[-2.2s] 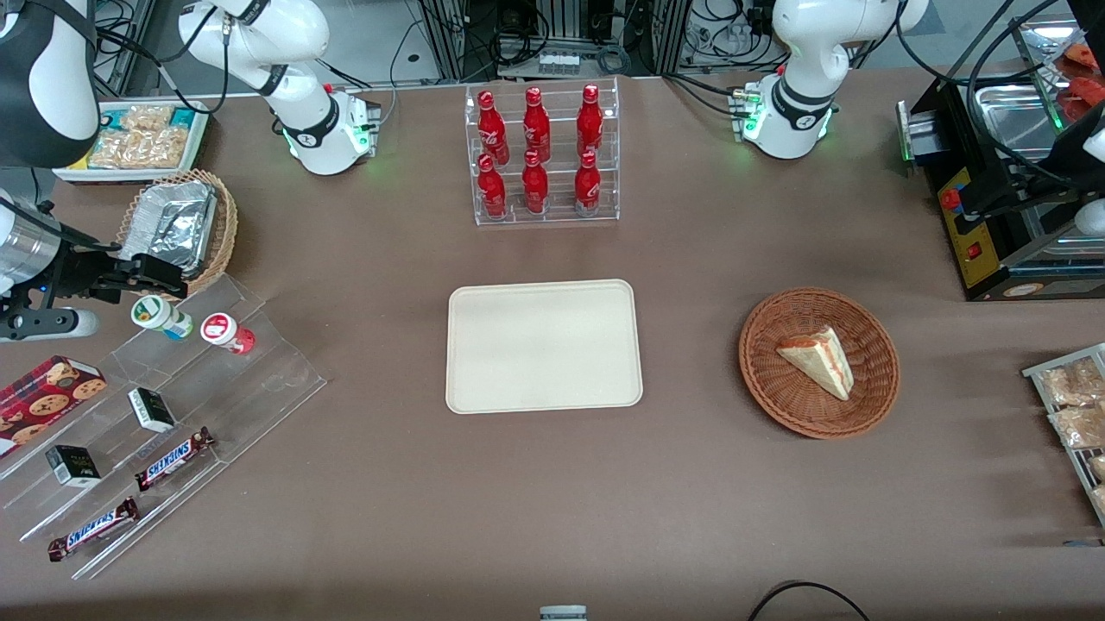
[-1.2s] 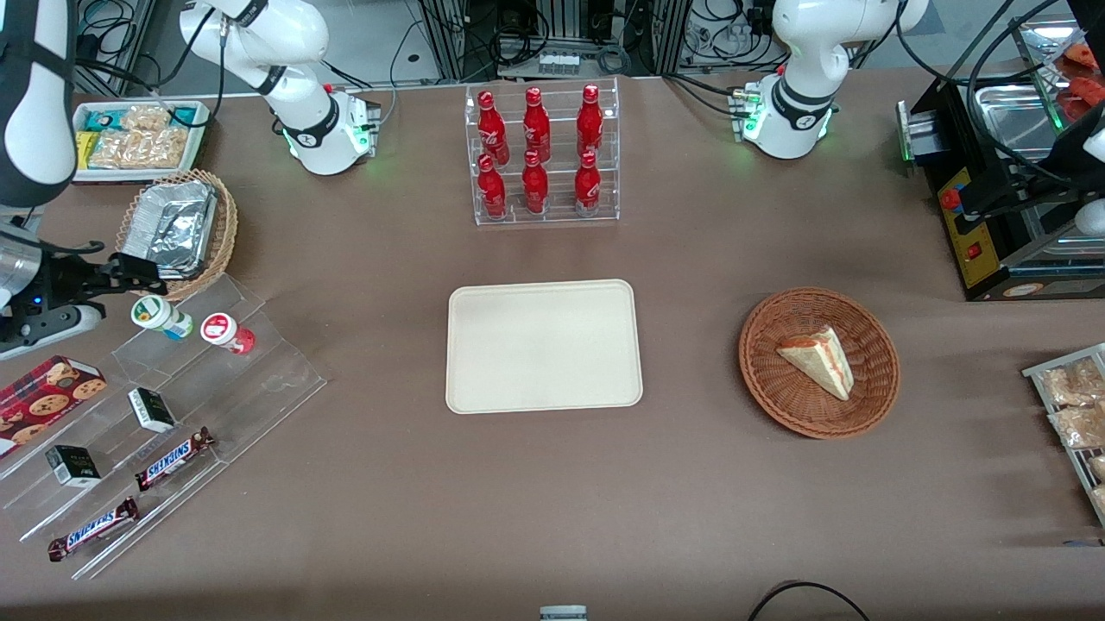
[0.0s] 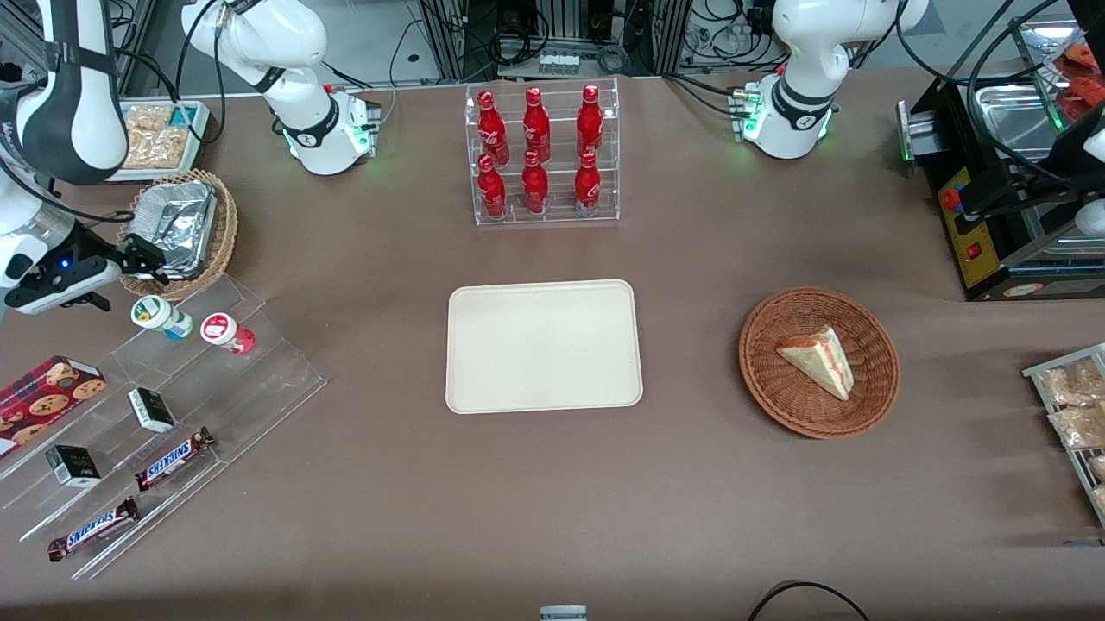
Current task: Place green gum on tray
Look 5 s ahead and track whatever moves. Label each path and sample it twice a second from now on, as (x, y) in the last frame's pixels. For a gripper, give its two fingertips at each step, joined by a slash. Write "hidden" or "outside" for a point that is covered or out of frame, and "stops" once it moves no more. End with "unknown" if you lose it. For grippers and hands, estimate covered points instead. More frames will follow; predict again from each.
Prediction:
green gum bottle with white lid: (161, 316) (161, 316) (161, 316) (161, 316) (161, 316) (157, 313) (165, 306) (258, 296) (351, 286) (426, 291) (491, 303)
gripper: (111, 306)/(164, 282) (122, 315)/(173, 293) (125, 320)/(175, 296) (130, 324)/(180, 300) (134, 324)/(178, 303) (144, 323)/(175, 308) (129, 311)/(161, 294) (191, 303)/(224, 285) (319, 286)/(353, 273) (432, 286)/(465, 280) (504, 305)/(533, 303)

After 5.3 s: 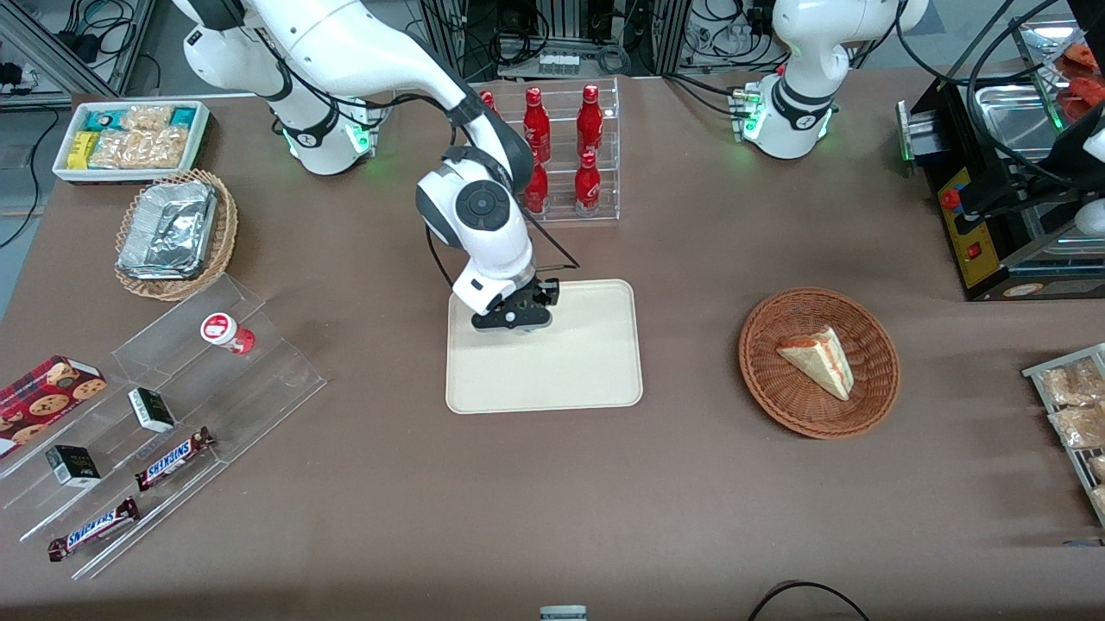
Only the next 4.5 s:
gripper: (513, 312)/(542, 310) (527, 312)/(554, 310) (530, 315)/(557, 314) (519, 318)/(564, 317) (481, 302)/(530, 305) (367, 271)/(423, 271) (254, 260)/(312, 260) (170, 260)/(227, 258) (137, 257)/(194, 259) (131, 266)/(189, 267)

